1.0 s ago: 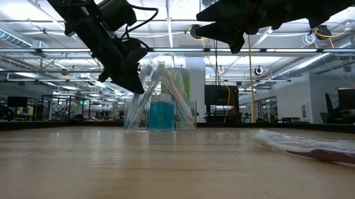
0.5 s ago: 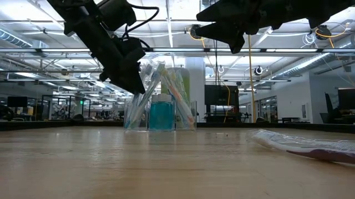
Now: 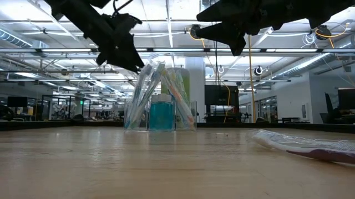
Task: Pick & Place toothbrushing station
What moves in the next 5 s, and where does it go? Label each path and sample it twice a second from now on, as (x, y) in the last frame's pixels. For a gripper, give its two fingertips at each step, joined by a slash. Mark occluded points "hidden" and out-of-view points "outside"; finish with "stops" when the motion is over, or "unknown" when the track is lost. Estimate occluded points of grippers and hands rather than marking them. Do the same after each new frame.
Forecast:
wrapped purple and white toothbrush: (308, 148) (308, 148) (308, 148) (308, 148) (308, 148) (308, 148) (306, 148) (305, 148) (295, 145) (244, 101) (211, 83)
robot's left gripper: (138, 71)/(143, 67) (137, 51)/(141, 44) (145, 26)/(145, 18) (143, 23)/(139, 14) (140, 33)/(136, 27) (138, 44)/(136, 38) (138, 45)/(135, 40) (138, 45)/(135, 40) (137, 45)/(135, 40) (137, 45)/(135, 40) (129, 25)/(129, 19)
robot's right gripper: (196, 17)/(196, 31) (200, 29)/(200, 43) (205, 28)/(206, 43) (212, 25)/(213, 43) outside/(208, 16) (283, 28)/(289, 61) (286, 132)/(294, 141) (261, 132)/(271, 143) (262, 148)/(264, 151) (218, 104)/(218, 105) outside

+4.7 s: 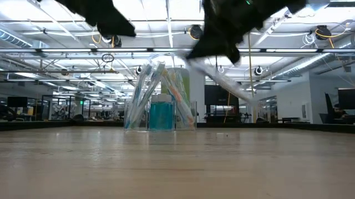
wrapped purple and white toothbrush: (220, 79) (205, 86) (191, 93) (182, 98) stops
robot's left gripper: (136, 39)/(134, 33) (127, 26)/(127, 21) (128, 29)/(129, 25) (127, 31)/(129, 27) (126, 33)/(128, 30) (117, 20)/(118, 14) (85, 11)/(80, 3) (77, 15)/(68, 7) (75, 26)/(65, 19) (78, 38)/(67, 32) (80, 43)/(68, 37)
robot's right gripper: (189, 59)/(189, 59) (175, 21)/(175, 21) (181, 67)/(181, 67) (181, 84)/(181, 84) (180, 82)/(182, 84) (187, 72)/(192, 75) (228, 23)/(227, 26) (270, 29)/(270, 29) (295, 16)/(295, 16) (296, 23)/(296, 23) (296, 29)/(296, 29)

